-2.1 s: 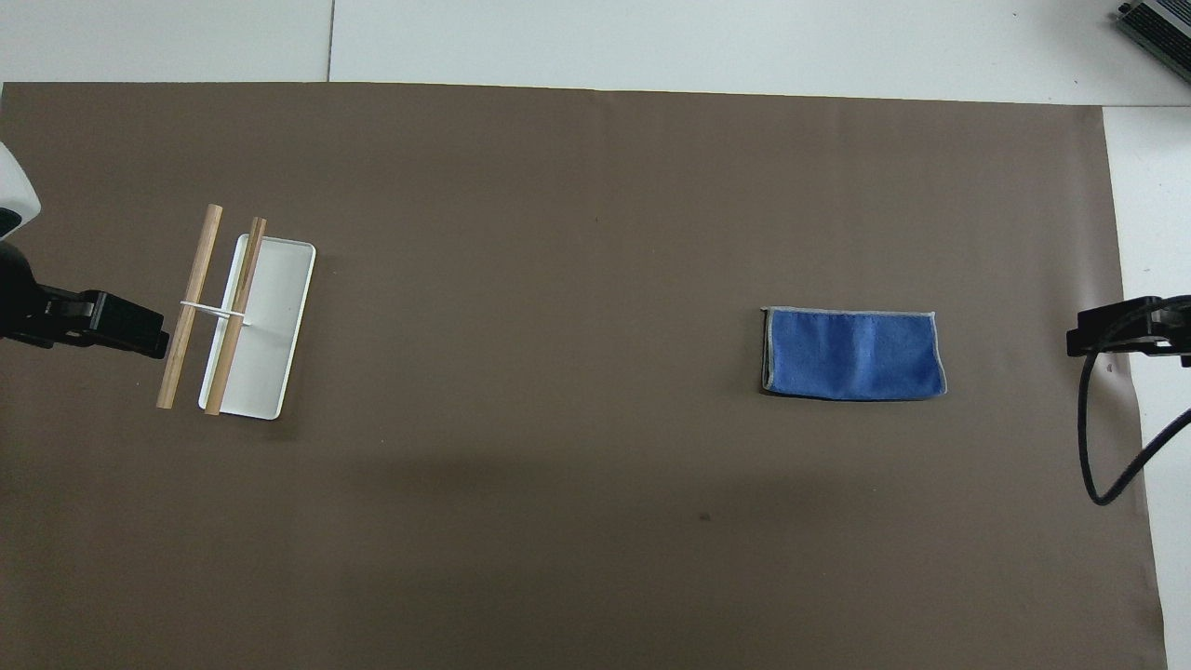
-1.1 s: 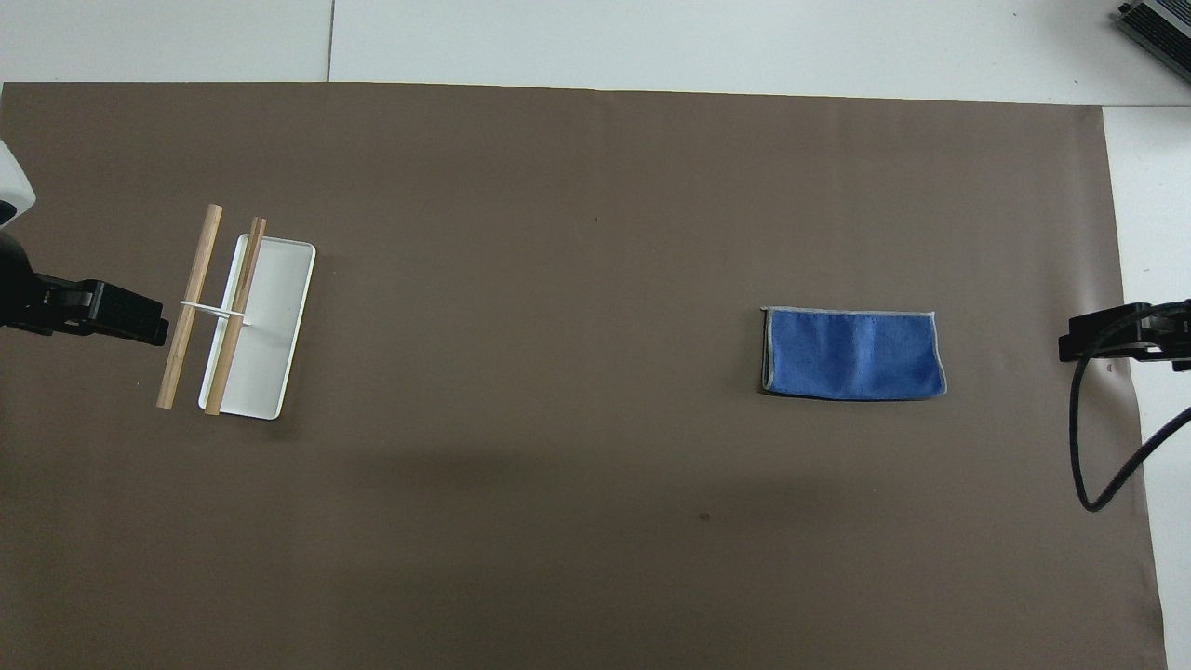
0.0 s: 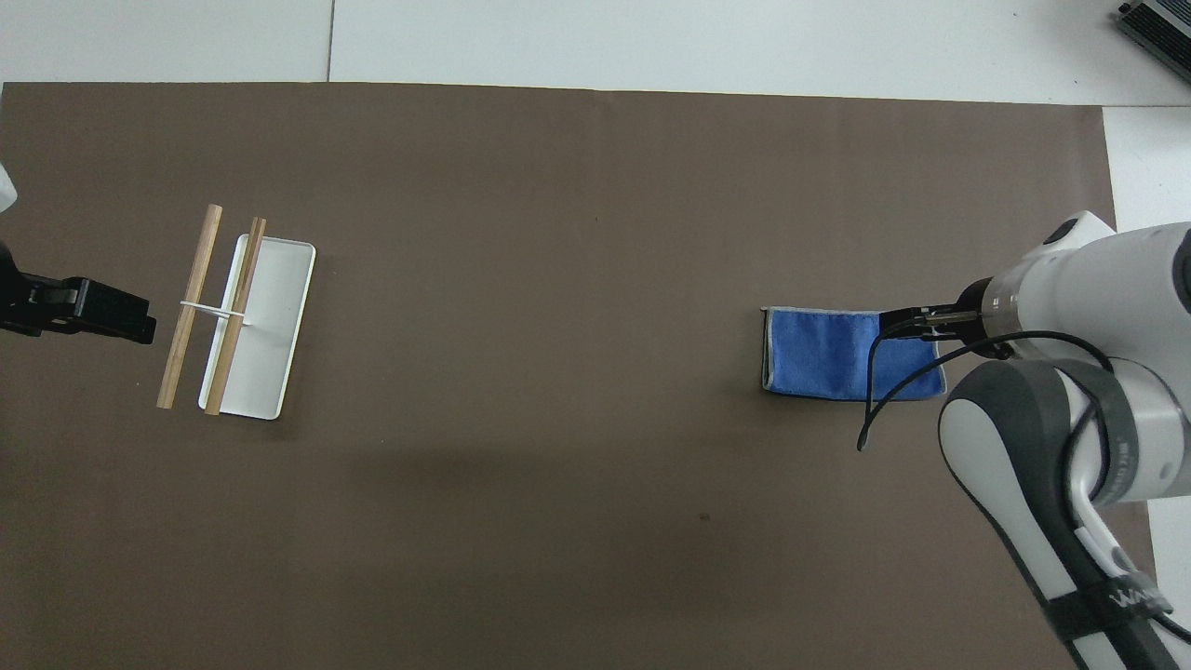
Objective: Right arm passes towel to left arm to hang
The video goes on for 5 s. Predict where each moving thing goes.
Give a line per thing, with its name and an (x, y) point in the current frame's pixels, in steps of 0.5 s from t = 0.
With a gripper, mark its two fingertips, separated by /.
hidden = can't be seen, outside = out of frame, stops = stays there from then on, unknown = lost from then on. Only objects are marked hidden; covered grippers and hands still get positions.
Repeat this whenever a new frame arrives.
blue towel: (852, 354) (852, 354) (852, 354) (852, 351) (840, 338) (795, 306) (719, 262) (606, 258) (507, 251) (493, 268) (495, 268)
robot's left gripper: (143, 329)/(38, 323) (142, 329)/(37, 323) (142, 330)/(37, 323) (142, 330)/(37, 324) (142, 330)/(37, 324) (142, 330)/(37, 324) (142, 330)/(37, 324) (173, 337)/(71, 328) (296, 302)/(214, 333) (402, 240)/(348, 315) (460, 235)/(439, 327)
robot's right gripper: (968, 325)/(890, 327) (908, 333)/(841, 336) (882, 336)/(819, 340) (864, 342)/(828, 344) (842, 332)/(840, 332) (829, 293)/(827, 293) (745, 248)/(743, 248) (627, 246)/(626, 245) (525, 234)/(525, 232) (522, 245)/(521, 243) (523, 247)/(523, 244)

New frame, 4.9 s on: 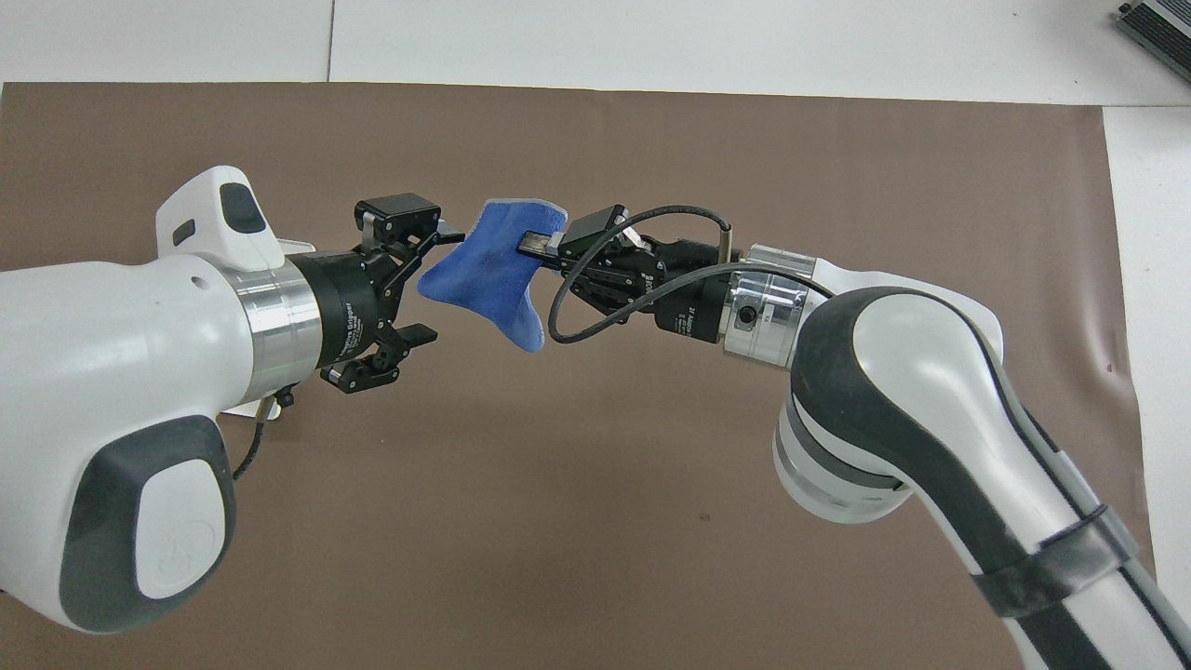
blue towel: (495, 268) (496, 267) (497, 266) (499, 264) (481, 263) (445, 267) (397, 267) (299, 247) (241, 265) (212, 287) (204, 294)
robot's left gripper: (450, 233)/(426, 325) (465, 220)/(463, 317) (461, 215)/(464, 292) (467, 241)/(468, 257) (453, 238)/(453, 240) (412, 220)/(413, 222) (359, 210)/(359, 212) (259, 201)/(260, 203) (187, 220)/(188, 222) (140, 243)/(141, 245) (112, 256)/(114, 258)
robot's right gripper: (523, 247)/(523, 244) (523, 246)/(523, 244) (523, 245)/(522, 242) (523, 244)/(522, 241) (531, 241)/(528, 228) (585, 256)/(549, 209) (736, 226)/(677, 210) (900, 237)/(823, 244) (1086, 279)/(986, 272) outside/(1127, 307) outside/(1105, 311)

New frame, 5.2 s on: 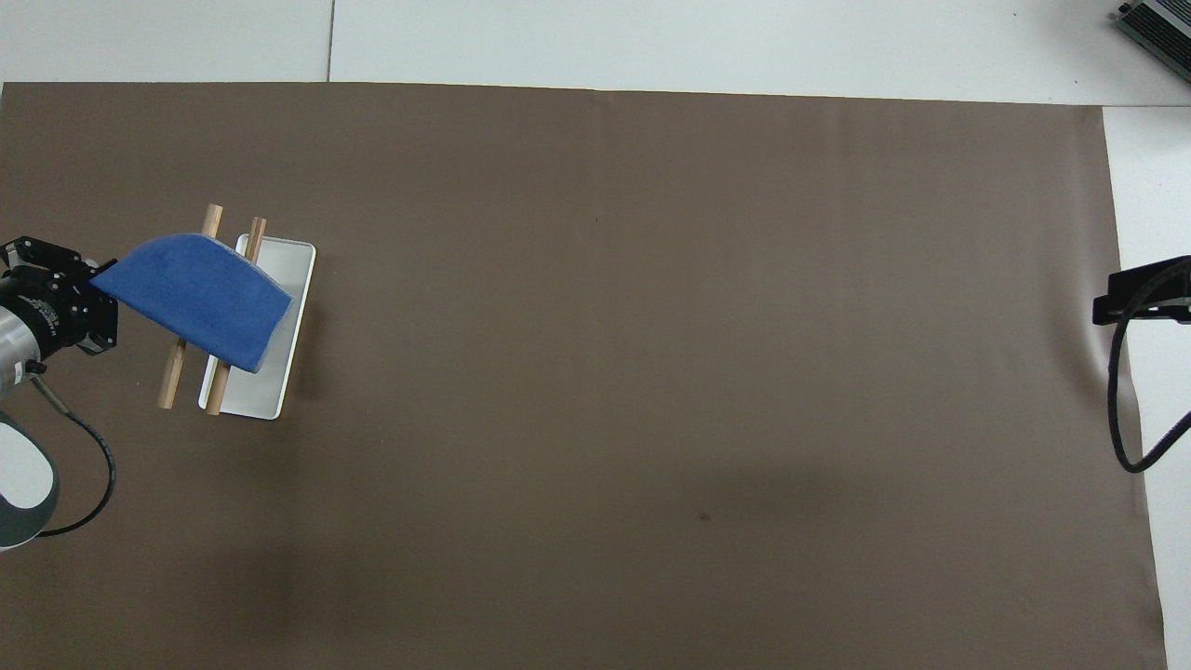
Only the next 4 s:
blue towel: (201, 298) (213, 300) (226, 300) stops
robot's left gripper: (107, 263)/(108, 265) (84, 267)/(106, 294) (24, 257)/(71, 312) (64, 210)/(89, 292) (181, 192)/(133, 258) (208, 246)/(117, 262) (147, 328)/(39, 324) (102, 326)/outside (105, 339)/outside
robot's right gripper: outside/(1104, 312) outside/(1100, 318) outside/(1087, 327) (1169, 343)/(1064, 321) (1166, 344)/(1061, 320) (1149, 339)/(1042, 321) stops

